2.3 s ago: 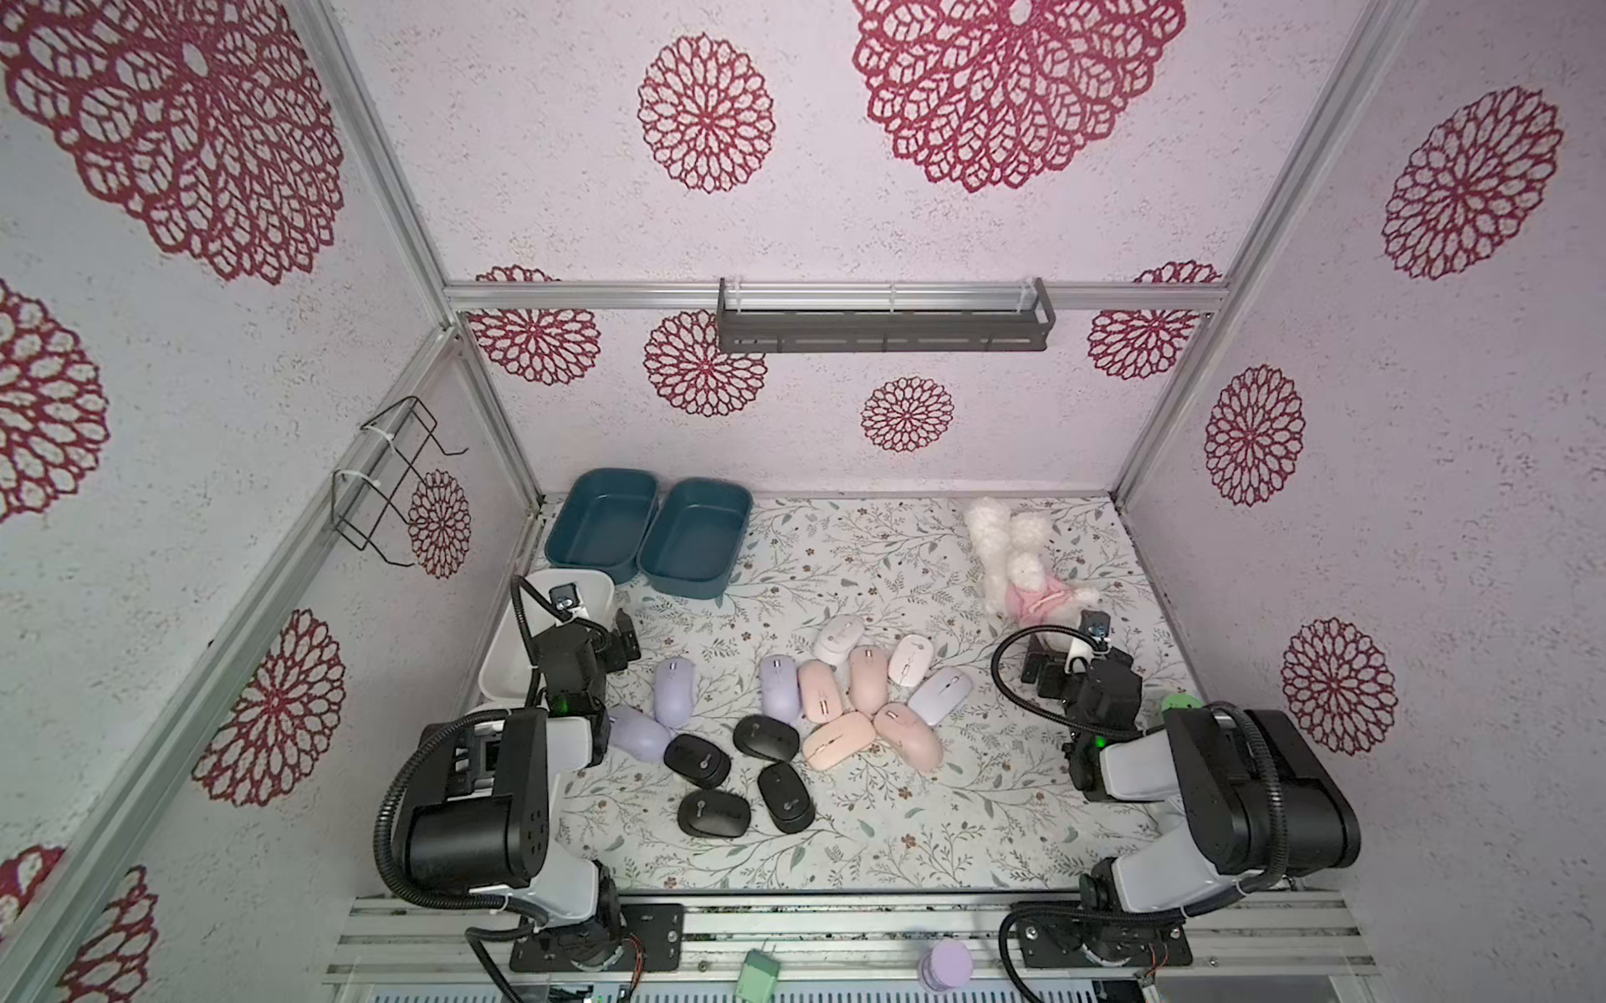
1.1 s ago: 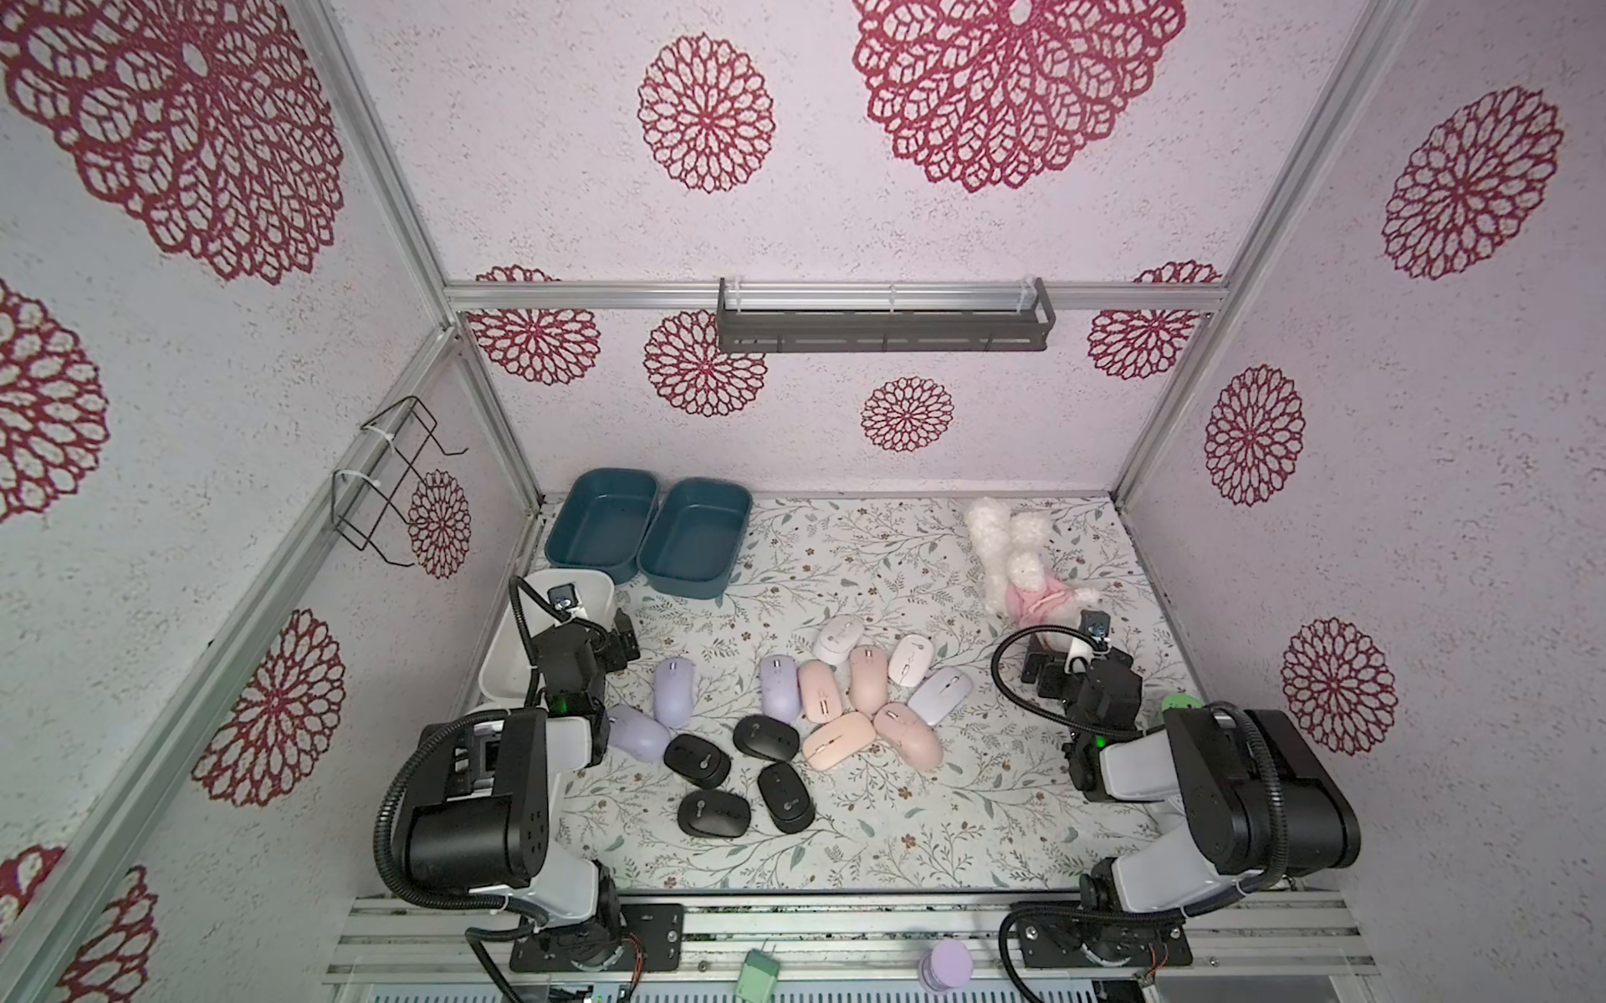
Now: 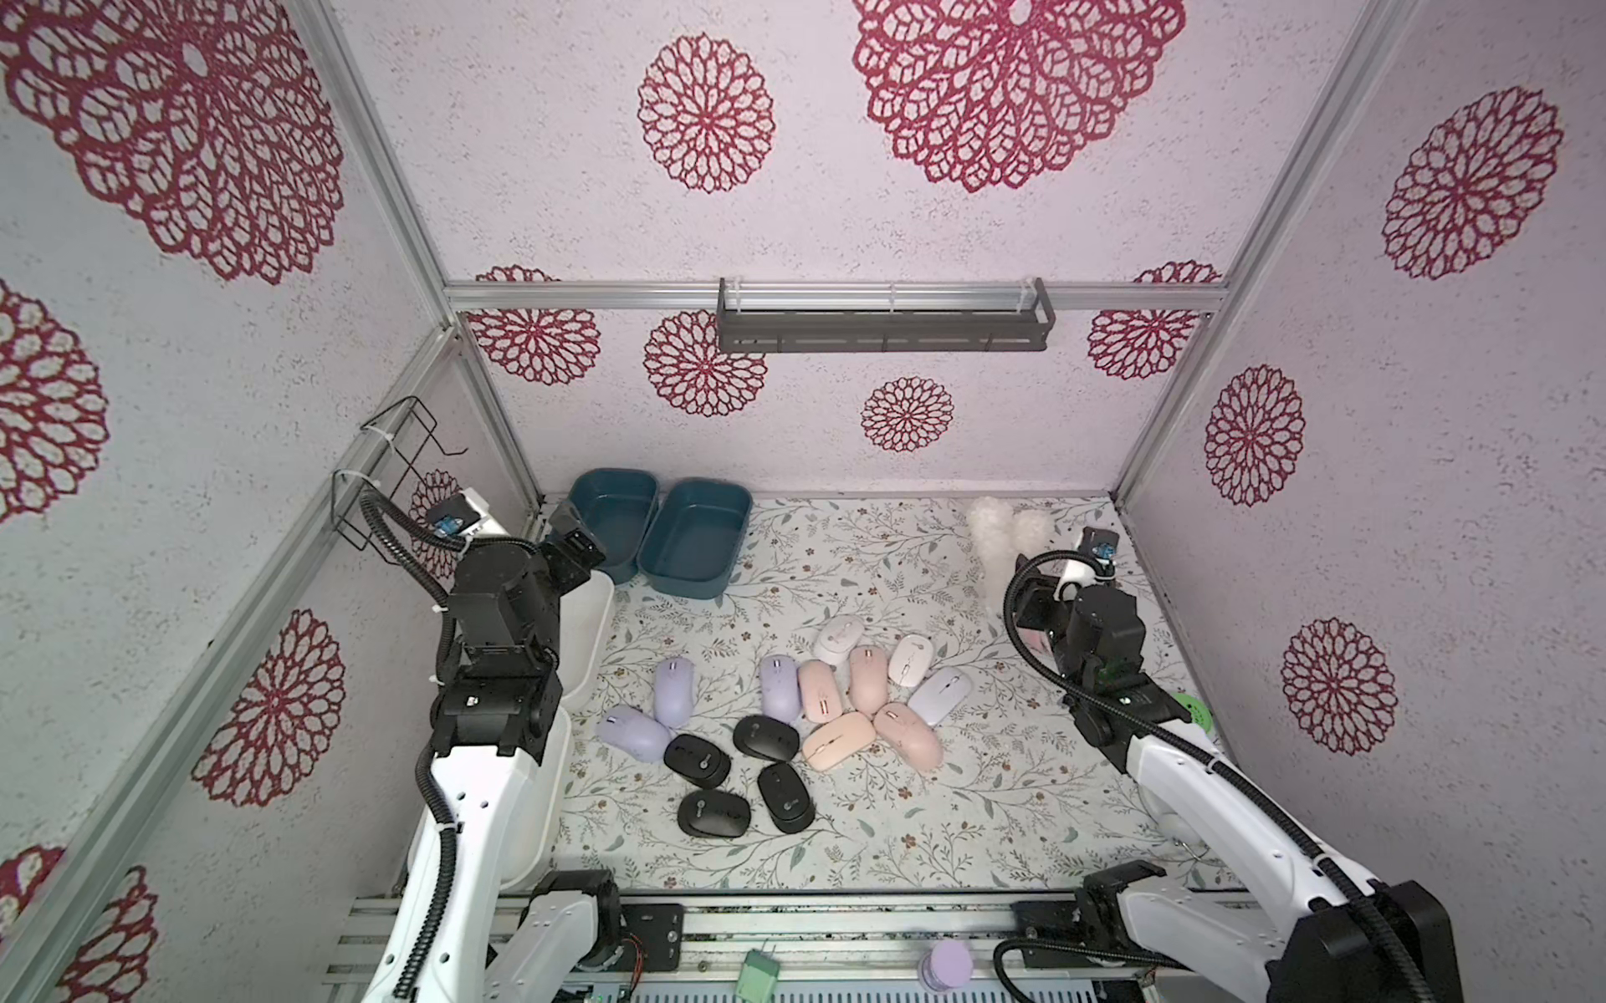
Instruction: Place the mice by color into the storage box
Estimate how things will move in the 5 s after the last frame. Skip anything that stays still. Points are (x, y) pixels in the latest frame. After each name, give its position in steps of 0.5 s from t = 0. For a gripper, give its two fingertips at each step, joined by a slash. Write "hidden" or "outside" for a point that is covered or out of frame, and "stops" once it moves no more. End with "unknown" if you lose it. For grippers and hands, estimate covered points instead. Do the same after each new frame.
teal storage box: (695, 537) (695, 537) (695, 537) (698, 538) (712, 542) (765, 557) (793, 564) (793, 564) (793, 564) (795, 564) (811, 561)
robot's left gripper: (504, 545)/(571, 504) (593, 516)/(639, 494) (682, 543)/(723, 537) (709, 558)/(743, 556) (750, 567)/(758, 567) (809, 578)/(815, 577) (832, 585)/(848, 581) (777, 545)/(813, 533) (707, 575)/(733, 558) (741, 562)/(767, 550) (759, 559)/(784, 551)
robot's right gripper: (1018, 558)/(1068, 566) (987, 581)/(1013, 583) (976, 590)/(1006, 591) (971, 594)/(1001, 595) (970, 595)/(998, 596) (971, 599)/(998, 600) (975, 595)/(1003, 596) (946, 597)/(977, 597) (909, 593)/(946, 592) (912, 599)/(949, 598) (922, 617)/(958, 615)

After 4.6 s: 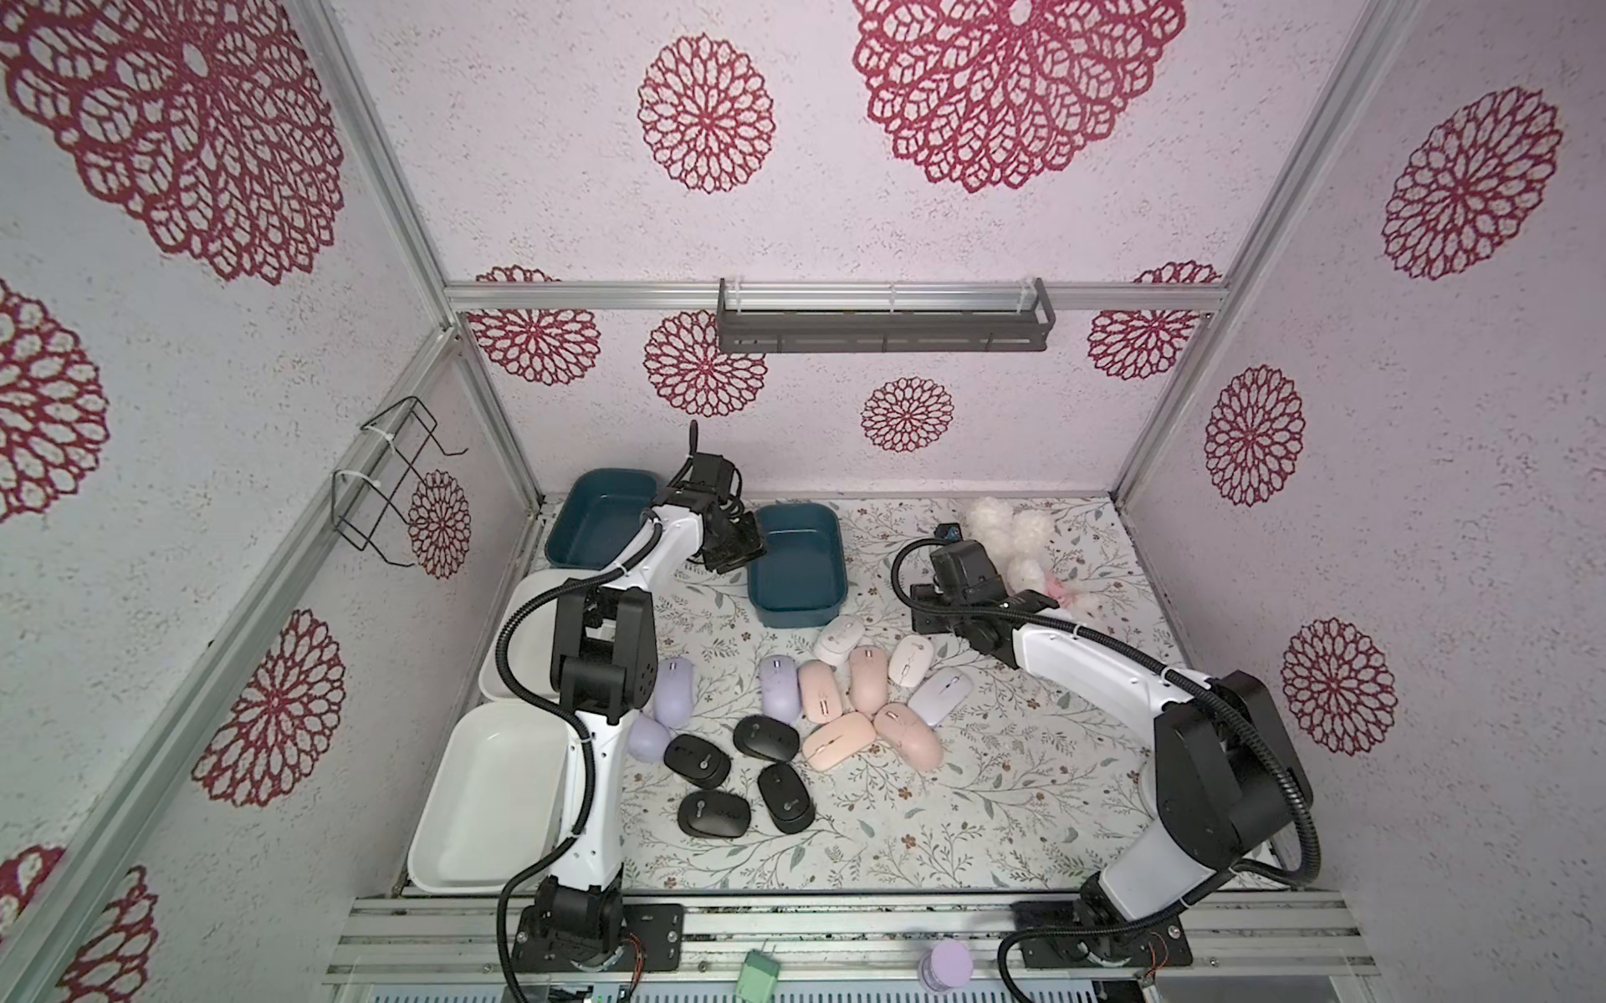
teal storage box: (795, 564) (815, 561) (828, 559) (799, 555) (741, 560) (727, 584) (749, 583) (771, 582) (784, 582) (826, 585) (861, 592)
robot's left gripper: (745, 561)/(771, 550) (766, 558)/(791, 550) (783, 574)/(800, 569) (764, 578)/(769, 577) (694, 594)/(699, 591) (680, 610)/(685, 608) (723, 580)/(728, 578) (734, 600)/(739, 598) (735, 602)/(740, 600) (776, 598)/(782, 596) (813, 610)/(823, 607)
robot's right gripper: (914, 601)/(951, 599) (923, 623)/(960, 621) (918, 626)/(958, 623) (909, 619)/(947, 615) (828, 616)/(872, 609) (830, 645)/(878, 628) (904, 633)/(949, 620) (867, 594)/(912, 588) (870, 609)/(902, 607) (901, 582)/(936, 582) (909, 569)/(945, 569)

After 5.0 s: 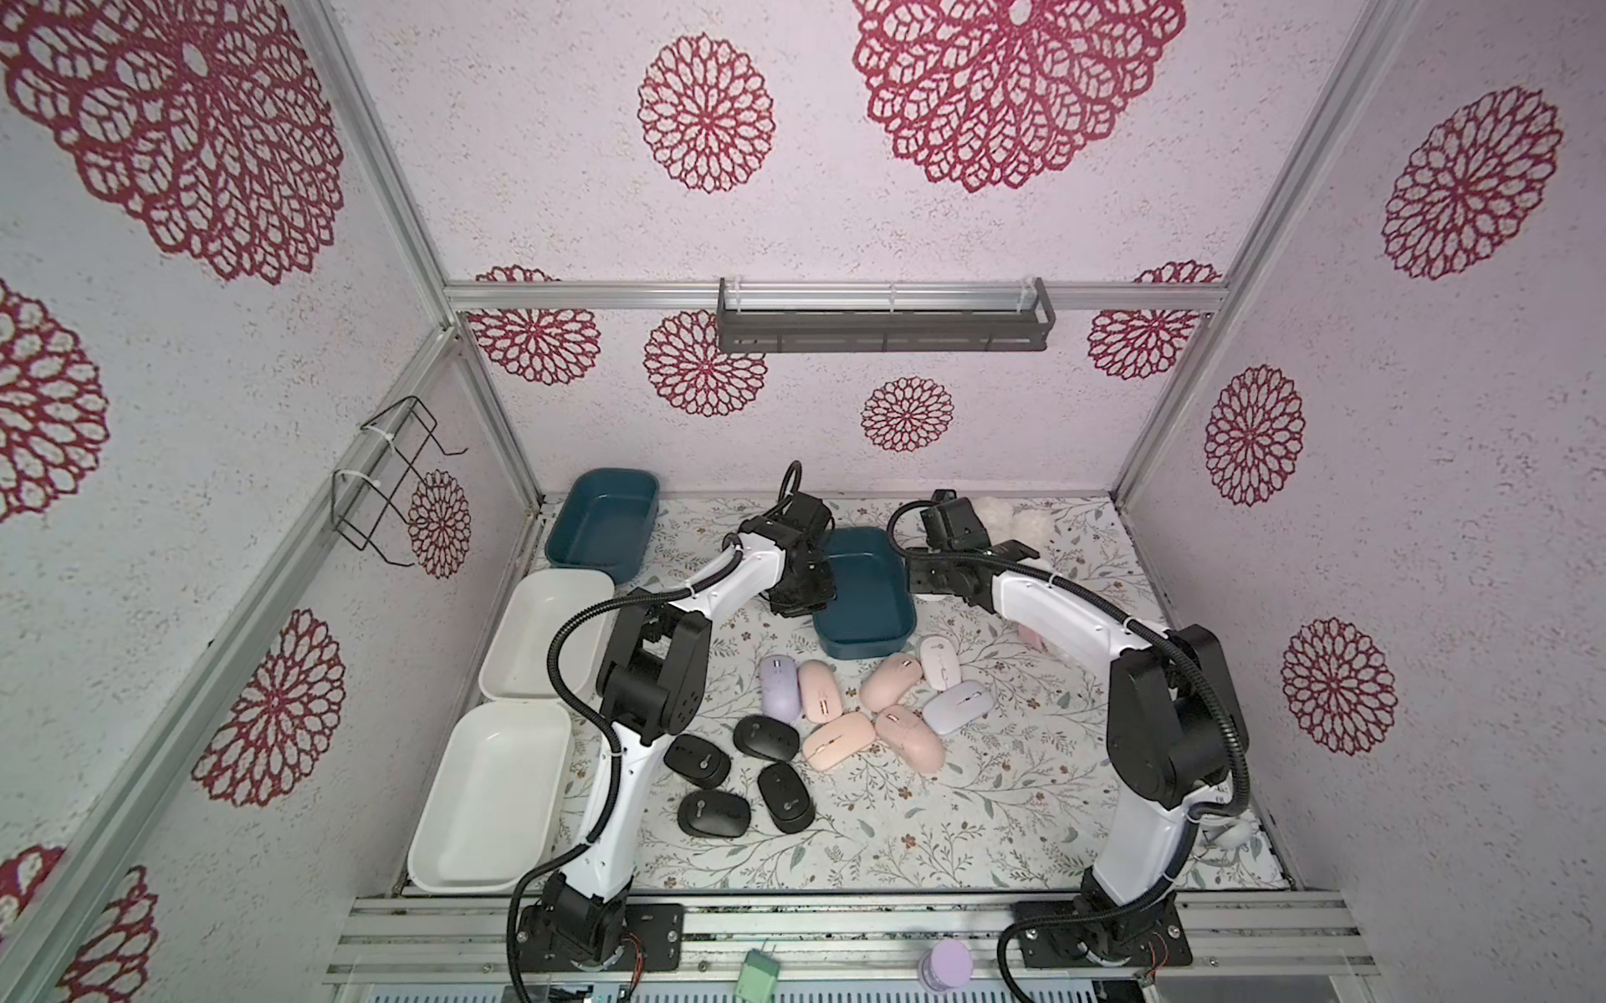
white mouse: hidden (871, 584) (849, 582) (837, 578) stops
greyish white mouse: (954, 707) (954, 707) (954, 707) (954, 707) (954, 707) (954, 707) (954, 707) (954, 707) (966, 719) (978, 730) (982, 732)
robot's left gripper: (813, 610)/(823, 607) (747, 591)/(784, 579) (674, 567)/(712, 547) (685, 574)/(722, 555) (691, 577)/(729, 557) (695, 556)/(735, 536) (713, 545)/(747, 528) (734, 544)/(762, 526) (741, 548)/(768, 530) (756, 552)/(785, 537) (762, 553)/(791, 538)
robot's right gripper: (909, 569)/(945, 569) (863, 562)/(897, 561) (830, 579)/(861, 576) (819, 571)/(850, 568) (817, 575)/(853, 571) (854, 543)/(895, 538) (942, 664)/(982, 663) (941, 680)/(996, 685) (939, 703)/(999, 710) (961, 730)/(1016, 739) (957, 720)/(1005, 722)

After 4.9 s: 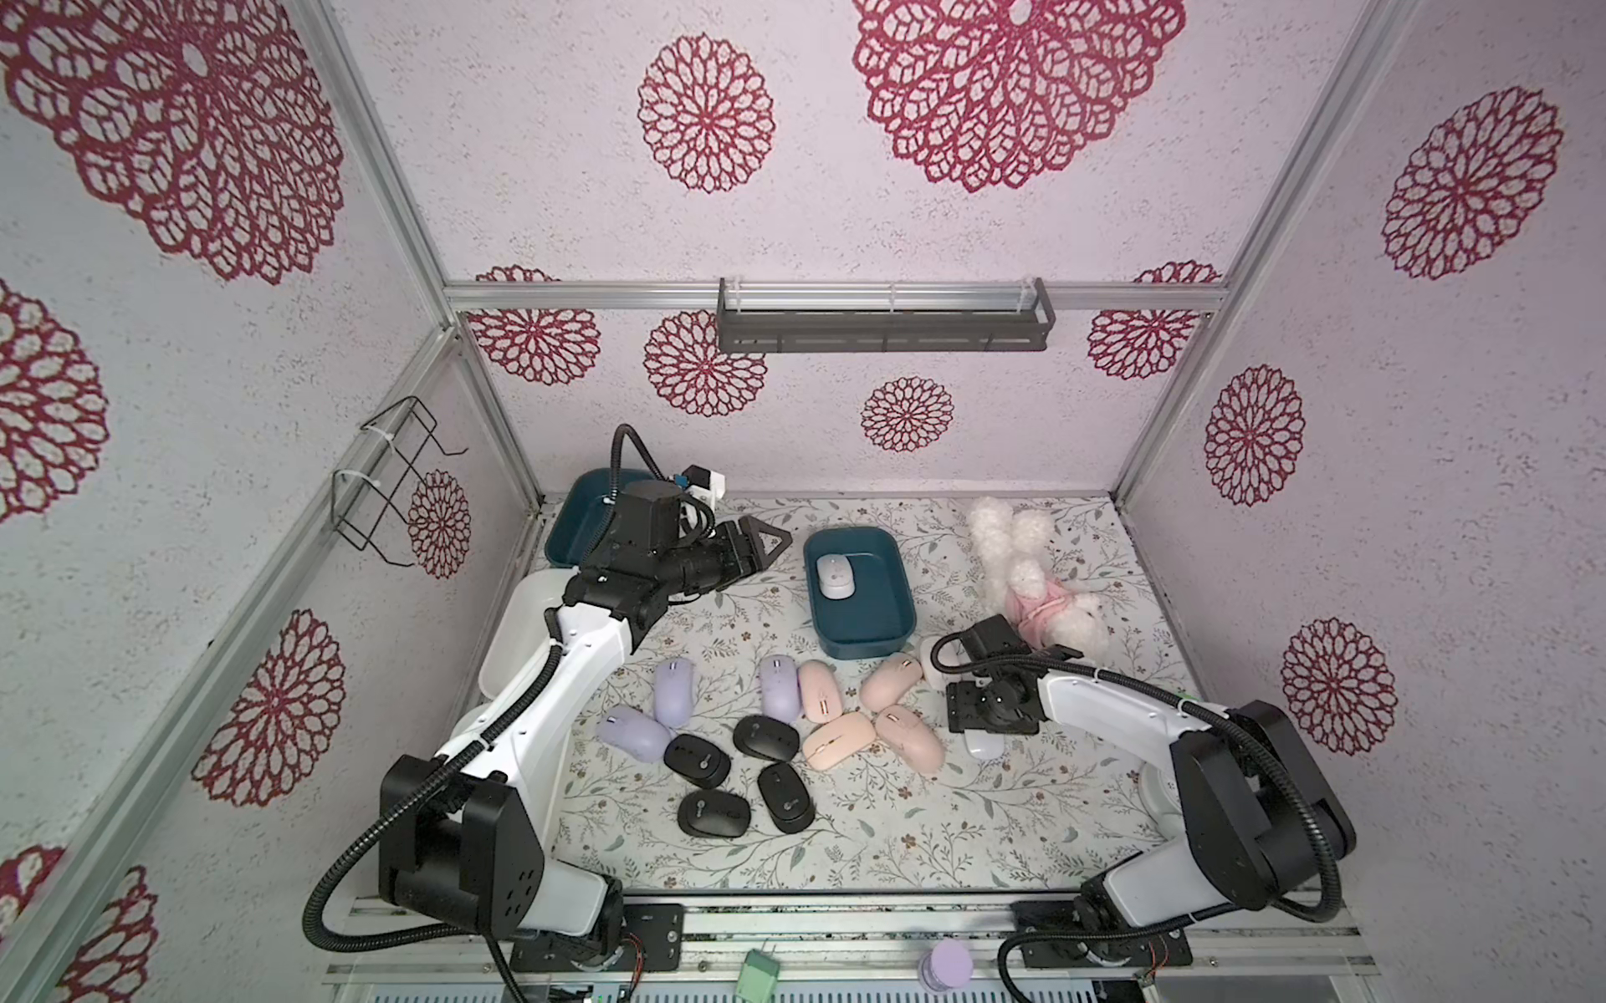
greyish white mouse: (981, 732) (986, 732) (989, 727) (924, 634) (878, 577) stops
robot's left gripper: (762, 553)/(791, 538) (763, 557)/(791, 542) (762, 554)/(791, 539) (701, 549)/(733, 523) (672, 554)/(709, 517) (677, 552)/(713, 514) (679, 551)/(714, 512) (682, 551)/(717, 513) (692, 548)/(727, 512) (737, 563)/(777, 534) (744, 572)/(785, 544)
robot's right gripper: (953, 718)/(1003, 720) (958, 723)/(1003, 725) (968, 715)/(1005, 716) (919, 616)/(955, 613) (859, 565)/(891, 560) (854, 565)/(885, 559) (859, 571)/(889, 565) (858, 570)/(892, 564) (859, 566)/(895, 559) (922, 612)/(964, 605) (913, 649)/(953, 641)

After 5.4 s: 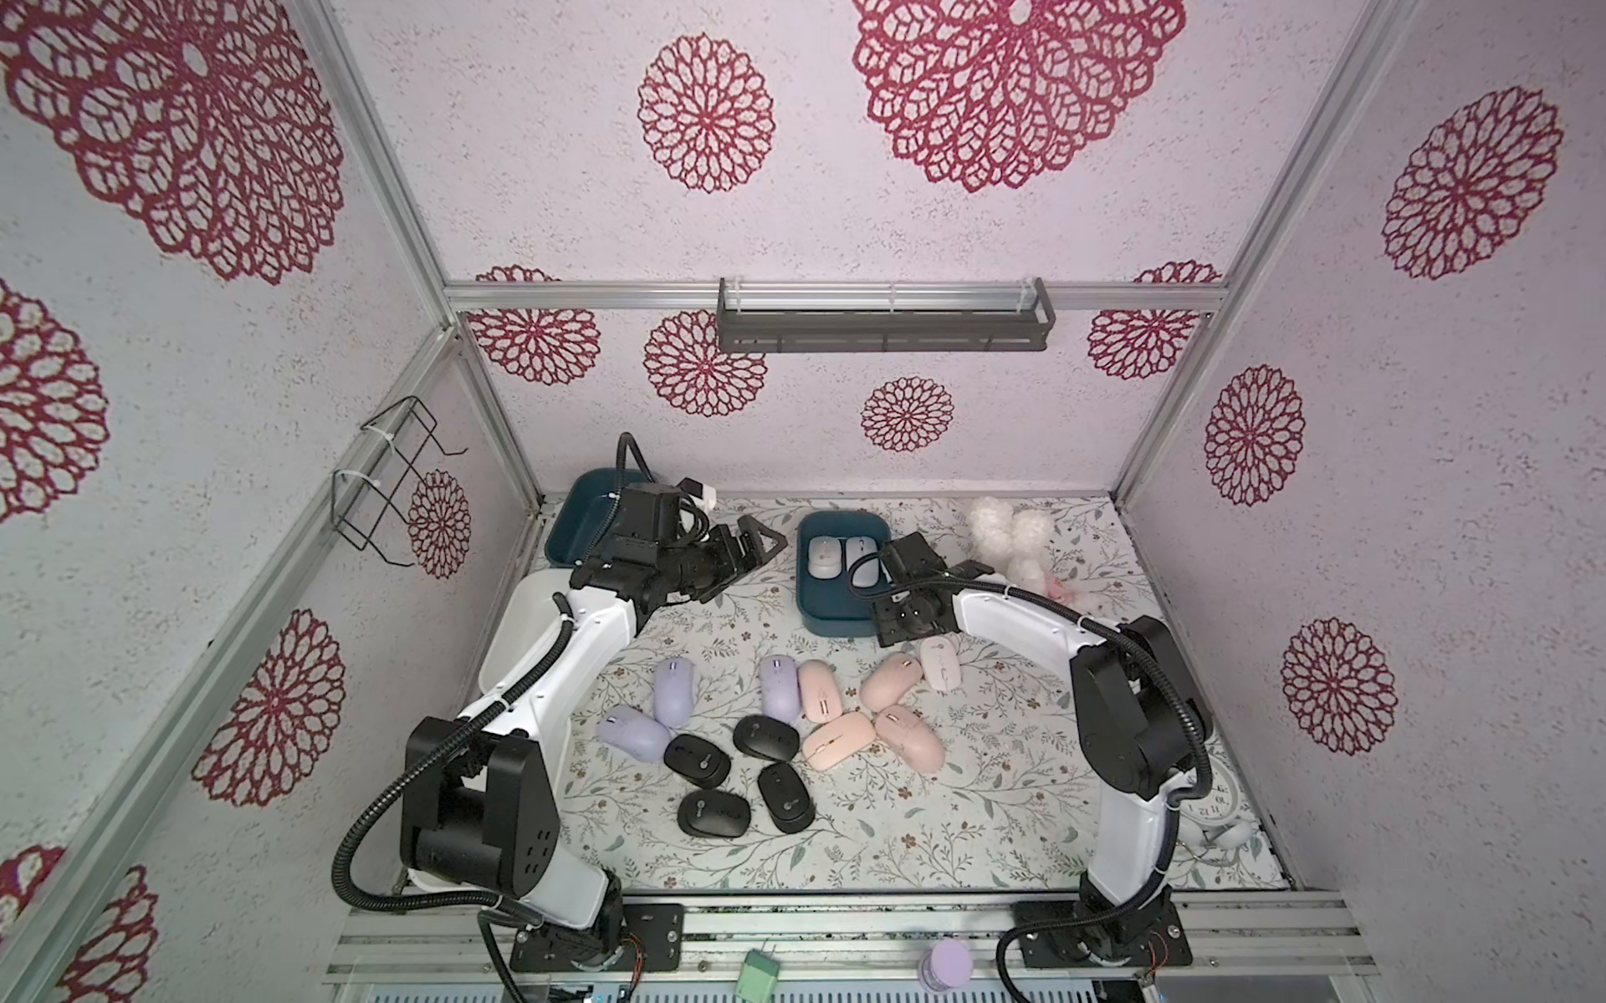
white mouse: (939, 662) hidden hidden hidden hidden (936, 619) (944, 649) (955, 661) (967, 673) (976, 682) (976, 682)
robot's left gripper: (742, 569)/(784, 541) (756, 574)/(798, 547) (778, 587)/(821, 562) stops
robot's right gripper: (881, 629)/(919, 621) (927, 677)/(972, 669) (932, 697)/(978, 691) (959, 657)/(1005, 653) (938, 620)/(974, 618) (926, 588)/(962, 586) (921, 622)/(964, 617) (947, 676)/(990, 667) (957, 673)/(1006, 674) (952, 673)/(997, 677) (957, 680)/(994, 684)

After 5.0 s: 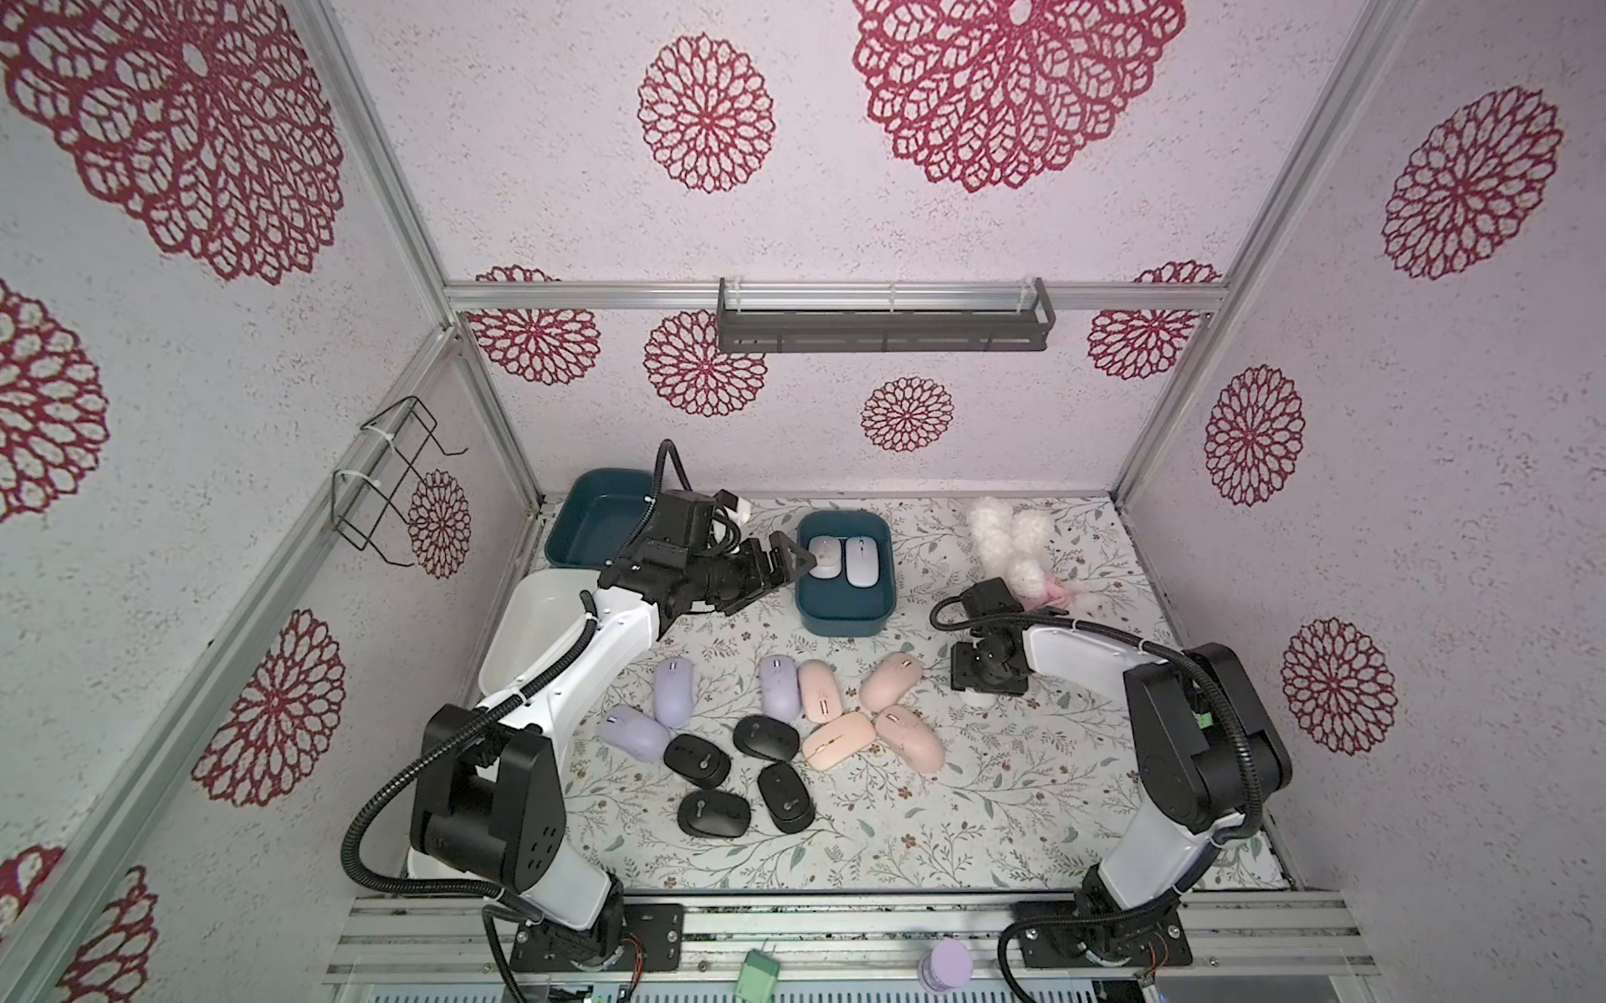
teal storage box: (846, 572) (846, 572) (846, 572) (846, 572) (846, 572) (846, 572) (846, 572) (847, 569) (848, 566) (856, 554) (876, 529)
white mouse: (826, 557) (826, 557) (826, 557) (826, 557) hidden hidden (826, 557) (826, 553) (827, 549) (835, 537) (853, 514)
greyish white mouse: (861, 559) (861, 559) hidden hidden hidden hidden (861, 559) (862, 557) (865, 554) (872, 542) (888, 519)
white mouse: (976, 682) (928, 629) (871, 613) (823, 598) (821, 597) (821, 597) (821, 597) (822, 593) (824, 589) (833, 577) (853, 552)
robot's left gripper: (771, 587)/(815, 562) (739, 574)/(783, 546) (705, 566)/(748, 533) (707, 567)/(748, 533) (707, 566)/(748, 533) (709, 567)/(749, 533) (709, 567)/(750, 533) (709, 569)/(750, 536) (709, 570)/(750, 537) (707, 570)/(748, 537) (690, 564)/(731, 531)
robot's right gripper: (957, 680)/(994, 684) (912, 618)/(949, 619) (826, 580)/(858, 583) (809, 585)/(841, 590) (804, 589)/(838, 595) (802, 583)/(836, 590) (854, 568)/(884, 572) (892, 602)/(914, 605) (895, 597)/(906, 599) (902, 577)/(906, 578) (926, 546)/(929, 546)

